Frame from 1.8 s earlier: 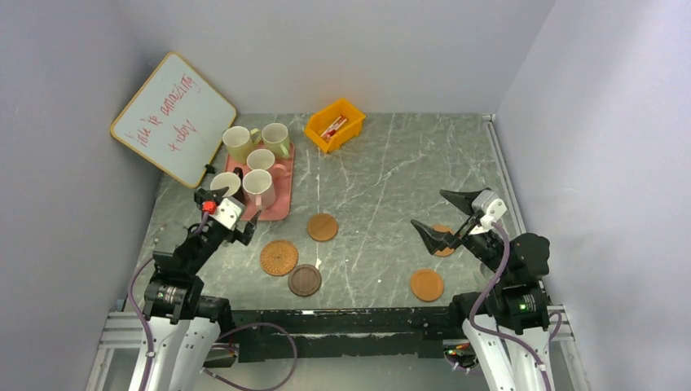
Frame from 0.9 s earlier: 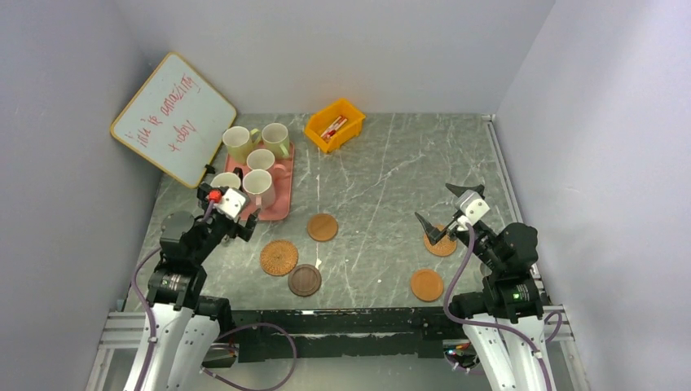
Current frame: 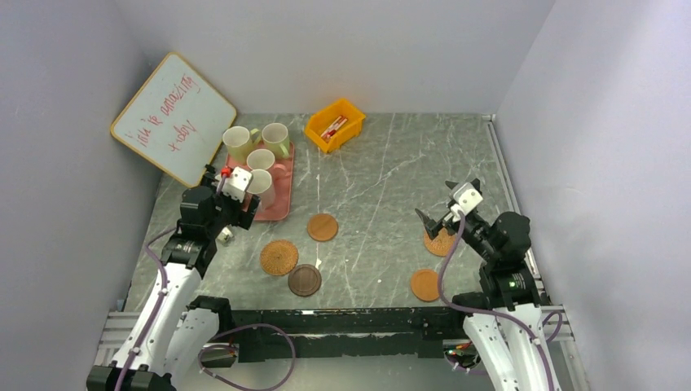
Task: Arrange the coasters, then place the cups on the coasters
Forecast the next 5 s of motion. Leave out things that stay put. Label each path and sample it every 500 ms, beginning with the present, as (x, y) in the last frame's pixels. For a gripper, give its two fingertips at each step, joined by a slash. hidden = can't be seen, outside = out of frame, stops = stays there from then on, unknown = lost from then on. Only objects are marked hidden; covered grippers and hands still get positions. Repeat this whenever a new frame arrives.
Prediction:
light brown wooden coaster: (322, 227) (322, 227) (322, 227) (322, 227) (322, 227) (322, 227) (322, 227) (322, 227) (322, 227) (335, 219) (350, 210)
robot's left gripper: (222, 189)/(252, 204) (224, 192)/(253, 207) (232, 193)/(259, 209) (245, 196)/(269, 217) (256, 204)/(275, 229) (263, 206)/(279, 235) (268, 217)/(280, 246) (271, 226)/(279, 255) (282, 230)/(285, 260) (304, 214)/(306, 243) (327, 187)/(334, 214)
robot's right gripper: (416, 208)/(444, 182) (415, 207)/(442, 183) (415, 208)/(442, 183) (414, 210)/(440, 185) (412, 212)/(437, 186) (411, 212)/(436, 187) (411, 213)/(435, 188) (411, 213)/(435, 188) (411, 213)/(435, 187) (411, 213)/(435, 187) (403, 218)/(424, 191)

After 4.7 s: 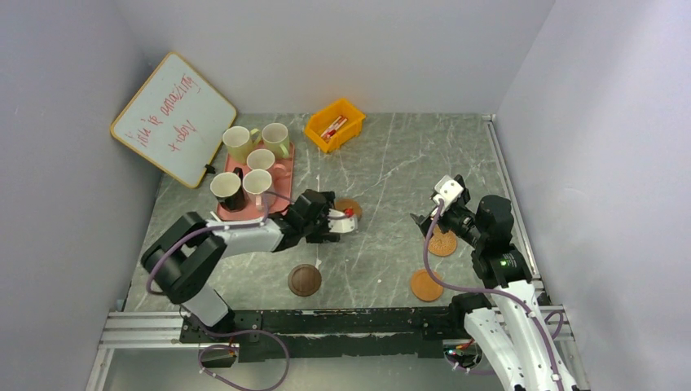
woven tan coaster: hidden hidden hidden (338, 205) (352, 201) (365, 198) stops
light brown wooden coaster: (347, 212) (353, 209) (360, 206) (369, 203) (384, 202) (397, 202) (397, 202) (398, 202) (399, 205) (409, 223) (410, 230)
robot's left gripper: (319, 199)/(322, 228) (329, 183)/(338, 210) (305, 169)/(321, 193) (319, 175)/(333, 199) (348, 166)/(361, 189) (314, 161)/(333, 184) (298, 200)/(311, 227) (296, 216)/(301, 246) (302, 236)/(299, 266) (311, 241)/(304, 272) (322, 246)/(313, 275)
robot's right gripper: (410, 214)/(434, 188) (401, 206)/(424, 182) (391, 180)/(415, 159) (392, 171)/(419, 149) (405, 164)/(435, 146) (409, 182)/(434, 160) (400, 202)/(420, 180) (397, 201)/(417, 182) (402, 207)/(420, 185) (410, 231)/(421, 204) (422, 236)/(433, 206)

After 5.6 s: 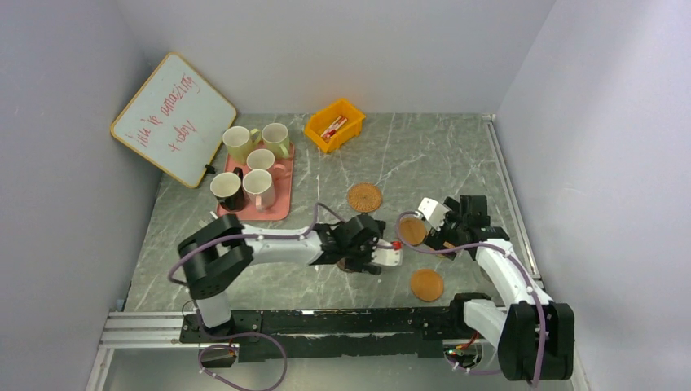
woven tan coaster: (365, 198) hidden (365, 198) (363, 196) (347, 195) (326, 195) stops
dark brown wooden coaster: (352, 258) (359, 257) (362, 256) (362, 256) (362, 256) (362, 256) (362, 255) (363, 246) (370, 220) (379, 202) (383, 201)
woven tan coaster: (443, 242) (440, 219) (438, 200) (438, 200) (438, 200) (438, 200) (438, 200) (438, 200) (438, 200) hidden hidden
robot's left gripper: (367, 229)/(364, 259) (368, 199)/(377, 227) (352, 175)/(367, 199) (352, 173)/(367, 196) (322, 170)/(339, 191) (309, 168)/(329, 189) (295, 171)/(317, 190) stops
robot's right gripper: (443, 245)/(458, 219) (441, 231)/(458, 206) (436, 179)/(458, 161) (429, 152)/(459, 137) (380, 185)/(400, 159) (365, 236)/(368, 203) (358, 256)/(357, 226) (360, 236)/(365, 207) (371, 215)/(384, 189) (388, 201)/(405, 179) (393, 204)/(411, 182)

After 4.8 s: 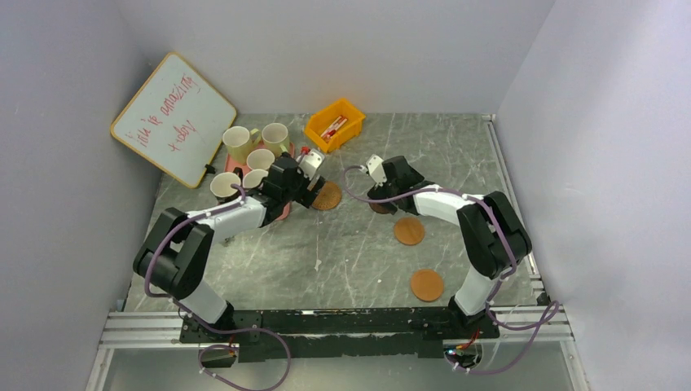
woven tan coaster: (326, 195) (326, 195) hidden hidden hidden (348, 179) stops
dark brown wooden coaster: (383, 201) (383, 201) (383, 201) (383, 201) (383, 201) (383, 201) (383, 201) (388, 193) (393, 185) (396, 180) (396, 180)
robot's left gripper: (290, 173)/(313, 190) (305, 177)/(326, 196) (308, 174)/(326, 194) (328, 163)/(344, 183) (333, 164)/(350, 184) (317, 156)/(338, 176) (304, 178)/(325, 199) (306, 179)/(327, 200) (304, 175)/(326, 197) stops
robot's right gripper: (392, 201)/(410, 179) (393, 196)/(414, 174) (393, 194)/(414, 173) (393, 193)/(415, 172) (397, 193)/(418, 172) (393, 197)/(415, 176) (389, 202)/(410, 182) (393, 182)/(415, 165) (398, 172)/(421, 157) (402, 176)/(425, 159) (437, 191)/(462, 175)

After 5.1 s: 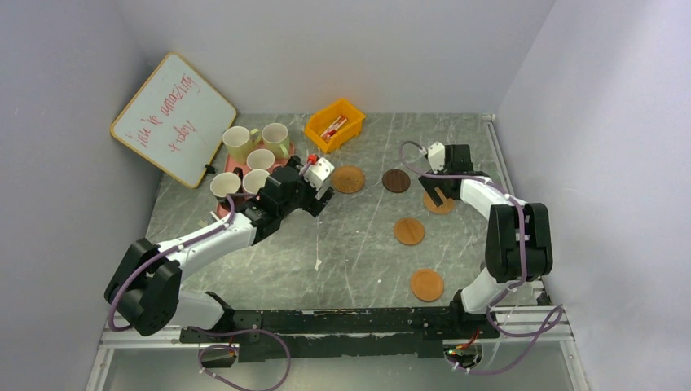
woven tan coaster: (438, 200) (447, 188) (450, 181) stops
robot's right gripper: (439, 197)/(463, 181) (447, 187)/(472, 173) (453, 180)/(478, 167) (428, 152)/(457, 136) (402, 181)/(424, 162) (402, 180)/(424, 163) (406, 178)/(429, 161) (409, 177)/(432, 161) (402, 170)/(426, 153) (389, 190)/(407, 168) (394, 196)/(411, 173)

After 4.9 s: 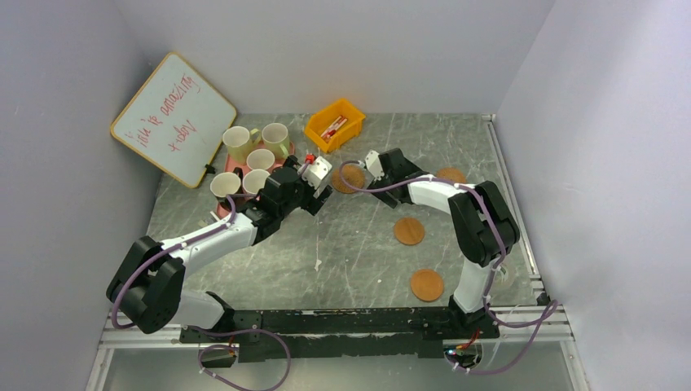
light brown wooden coaster: (409, 231) (409, 231) (409, 231) (409, 231) (409, 231) (401, 231) (382, 232) (378, 232) stops
robot's right gripper: (393, 196)/(410, 173) (397, 191)/(415, 169) (396, 193)/(414, 170) (404, 210)/(421, 184) (405, 234)/(417, 206) (385, 230)/(393, 202) (367, 230)/(373, 201) (364, 229)/(371, 200) (364, 223)/(373, 194) (402, 214)/(414, 184) (426, 263)/(427, 231)

